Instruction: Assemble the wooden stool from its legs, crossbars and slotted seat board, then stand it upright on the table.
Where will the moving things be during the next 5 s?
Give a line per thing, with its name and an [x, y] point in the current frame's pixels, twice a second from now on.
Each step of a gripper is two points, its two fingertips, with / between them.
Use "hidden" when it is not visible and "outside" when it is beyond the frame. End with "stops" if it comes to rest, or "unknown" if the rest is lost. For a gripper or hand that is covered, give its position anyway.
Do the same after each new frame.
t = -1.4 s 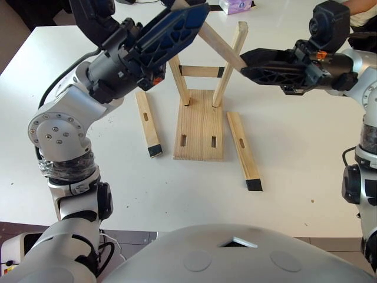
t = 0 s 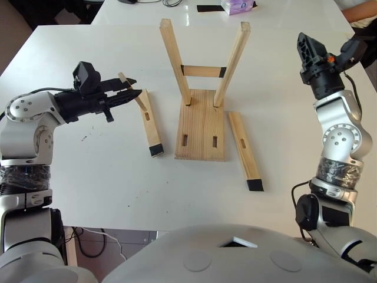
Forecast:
short wooden crossbar: [133, 93] [137, 102] [141, 111] [145, 120] [146, 119] [149, 118] [149, 116] [150, 118] [150, 120] [148, 116] [147, 116]
wooden leg with black tip: [150, 123] [152, 128] [154, 132] [156, 137] [158, 138] [160, 136] [161, 134] [162, 136] [162, 138] [160, 134] [160, 133]
left gripper: [137, 81]/[143, 91] [141, 91]/[146, 100] [145, 100]/[149, 110] [148, 110]/[153, 120] [151, 110]/[154, 119] [154, 108]/[157, 117] [156, 112]/[161, 122] [154, 113]/[162, 125] [140, 81]/[153, 96] [126, 47]/[141, 60] [126, 59]/[139, 61]
right gripper: [301, 32]/[307, 37] [302, 35]/[308, 39] [302, 38]/[309, 42] [303, 41]/[309, 45] [298, 49]/[304, 53] [297, 53]/[302, 56] [298, 58]/[304, 61] [300, 68]/[306, 71] [299, 87]/[304, 90] [297, 101]/[302, 104] [298, 96]/[303, 99]

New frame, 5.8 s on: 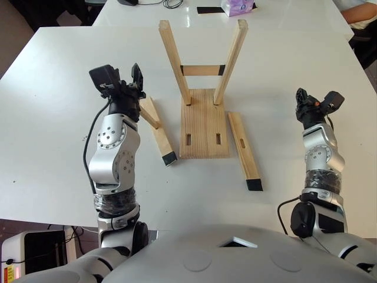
short wooden crossbar: [147, 115] [148, 113] [154, 111] [151, 113] [150, 113] [149, 113] [142, 108] [125, 78] hidden hidden hidden
wooden leg with black tip: [159, 131] [160, 131] [161, 131] [160, 131] [160, 131] [161, 131] [152, 126] [141, 95] hidden [171, 1] [190, 15]
left gripper: [124, 80]/[136, 63] [90, 15]/[109, 3] [131, 136]/[146, 131] [154, 139]/[169, 131] [155, 139]/[170, 134] [156, 140]/[170, 136] [143, 137]/[156, 136] [132, 111]/[145, 109] outside outside [184, 1]/[207, 17]
right gripper: [300, 88]/[305, 91] [295, 94]/[300, 97] [309, 106]/[313, 110] [303, 107]/[307, 110] [301, 107]/[305, 111] [298, 107]/[303, 111] [299, 109]/[304, 113] [307, 107]/[311, 110] outside outside [272, 0]/[277, 0]

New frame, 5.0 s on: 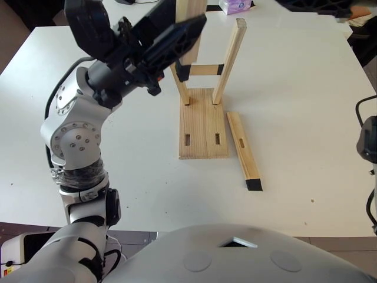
short wooden crossbar: hidden [154, 7] [154, 8] [156, 10] [159, 13] [203, 30] [214, 90] [206, 101] [205, 103] [200, 111] [198, 112]
wooden leg with black tip: [190, 15] [216, 27] [227, 33] [228, 35] [230, 38] [249, 50] [255, 91] [246, 100] [244, 102] [240, 105] [236, 106]
left gripper: [184, 1]/[207, 17] [194, 34]/[214, 56] [198, 47]/[217, 73] [201, 46]/[218, 75] [207, 43]/[221, 77] [172, 87]/[186, 104] [112, 81]/[124, 69] [108, 75]/[121, 63] [110, 74]/[124, 63] [117, 77]/[132, 68] [124, 78]/[140, 70]
right gripper: [272, 0]/[277, 0] outside outside outside outside [259, 1]/[262, 0] [242, 84]/[246, 70] [234, 94]/[236, 80] [232, 97]/[233, 83] [227, 105]/[226, 88] [223, 107]/[222, 91]

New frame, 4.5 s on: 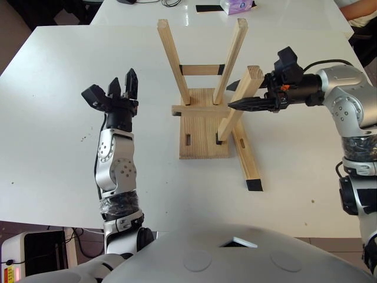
short wooden crossbar: [200, 111] [198, 112] [195, 113] [190, 123] [193, 116] stops
wooden leg with black tip: [240, 105] [236, 106] [232, 107] [227, 118] [230, 113] [231, 110] stops
wooden leg with black tip: [245, 151] [245, 151] [245, 151] [245, 151] [245, 151] [245, 151] [245, 151] [245, 151] [246, 151] [250, 145] [278, 92]
slotted seat board with two joined legs: [203, 99] [202, 99] [200, 98] [193, 97] [197, 94] stops
left gripper: [117, 77]/[132, 68] [124, 78]/[140, 70] [131, 80]/[148, 72] [133, 80]/[150, 73] [133, 80]/[150, 73] [131, 82]/[148, 75] [125, 88]/[141, 81] [113, 99]/[129, 91] [105, 109]/[120, 99] [106, 111]/[121, 100] [82, 72]/[95, 61]
right gripper: [227, 105]/[226, 88] [223, 107]/[222, 91] [219, 108]/[219, 93] [214, 126]/[214, 108] [218, 120]/[219, 102] [223, 118]/[225, 99] [232, 125]/[240, 105] [236, 143]/[248, 130] [239, 159]/[255, 151] [246, 155]/[261, 148] [273, 102]/[287, 100]

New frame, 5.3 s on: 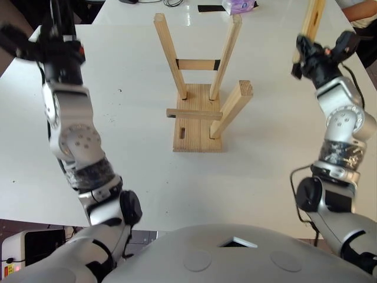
short wooden crossbar: [193, 114] [193, 114] [193, 114] [193, 114] [193, 114] [193, 114] [193, 114] [193, 114] [193, 114] [195, 115] [202, 119]
wooden leg with black tip: [230, 109] [230, 109] [230, 109] [230, 109] [230, 109] [230, 109] [230, 109] [230, 109] [230, 109] [232, 109] [240, 111]
wooden leg with black tip: [310, 25] [291, 14] [271, 5] [252, 7] [249, 7] [242, 6] [201, 12] [119, 58] [140, 99] [149, 113] [153, 118]
left gripper: [48, 11]/[60, 0] [120, 5]/[138, 0] [179, 0]/[203, 0] [183, 0]/[210, 0] [171, 0]/[198, 0] [160, 0]/[186, 0] [145, 4]/[168, 9] [130, 31]/[138, 54] [151, 80]/[156, 99] [160, 97]/[164, 116] [164, 103]/[167, 121]
right gripper: [299, 35]/[316, 41] [282, 16]/[294, 18] [264, 4]/[273, 1] [247, 22]/[256, 5] [248, 23]/[257, 5] [247, 22]/[257, 5] [261, 14]/[272, 6] [329, 0]/[349, 0] [336, 0]/[356, 0] outside [331, 0]/[353, 0]

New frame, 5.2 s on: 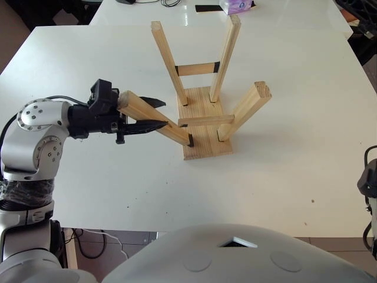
short wooden crossbar: [206, 121] [206, 119] [207, 116] [209, 114] [213, 114] [217, 114] [214, 113] [209, 113] [207, 112] [211, 111] [215, 110]
wooden leg with black tip: [244, 111] [245, 110] [246, 109] [247, 107] [251, 105] [254, 103] [252, 104] [246, 104] [244, 104] [248, 101] [252, 98]
wooden leg with black tip: [155, 119] [159, 116] [163, 113] [167, 110] [171, 109] [174, 108] [174, 110] [171, 108] [170, 108] [175, 110] [179, 110]
slotted seat board with two joined legs: [201, 98] [202, 97] [204, 95] [205, 94] [206, 94] [207, 94] [207, 93] [205, 92] stops
left gripper: [166, 104]/[168, 122] [172, 102]/[173, 121] [177, 100]/[178, 120] [182, 99]/[183, 118] [186, 97]/[187, 116] [190, 95]/[191, 114] [188, 98]/[190, 116] [185, 97]/[188, 115] [185, 98]/[189, 115] [188, 99]/[194, 116] [192, 100]/[197, 117]
right gripper: [331, 0]/[353, 0] [314, 14]/[333, 9] [297, 28]/[312, 19] [281, 36]/[295, 24] [274, 21]/[291, 12] [267, 6]/[286, 0] [258, 8]/[279, 2] [236, 26]/[257, 9] [217, 52]/[233, 33] [201, 91]/[207, 84] [205, 75]/[209, 73]

